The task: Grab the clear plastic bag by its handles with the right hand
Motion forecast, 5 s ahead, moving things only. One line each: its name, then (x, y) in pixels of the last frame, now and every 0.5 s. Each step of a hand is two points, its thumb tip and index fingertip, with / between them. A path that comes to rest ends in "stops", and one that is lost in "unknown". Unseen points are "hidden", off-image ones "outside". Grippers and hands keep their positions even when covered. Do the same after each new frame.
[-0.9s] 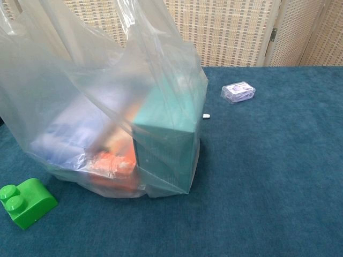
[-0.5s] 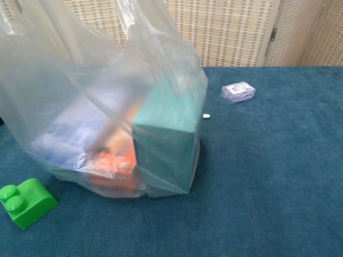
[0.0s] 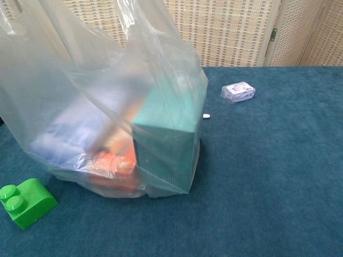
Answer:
clear plastic bag with boxes and packets: (107, 102) (107, 102) (107, 102) (108, 101) (110, 100) (111, 98) stops
black five-fingered robot hand: outside outside outside outside (309, 140)/(264, 41) (233, 107)/(205, 16) (157, 75)/(137, 8) (107, 45)/(90, 15) (122, 10)/(109, 0) (161, 0)/(147, 0) (111, 22)/(68, 0)

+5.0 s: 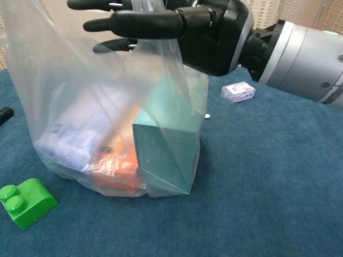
clear plastic bag with boxes and packets: (109, 97) (110, 97) (114, 98) (120, 101) (123, 105) (124, 106) (126, 106) (129, 105) (133, 101) (137, 95) (137, 90)
black five-fingered robot hand: (111, 22)/(68, 0) (95, 27)/(70, 0) (84, 16)/(63, 0) (81, 7)/(59, 0) (68, 3)/(48, 0) (64, 0)/(43, 0) (79, 0)/(65, 0) (94, 0)/(84, 0) (105, 0)/(94, 0) (113, 0)/(102, 0) outside

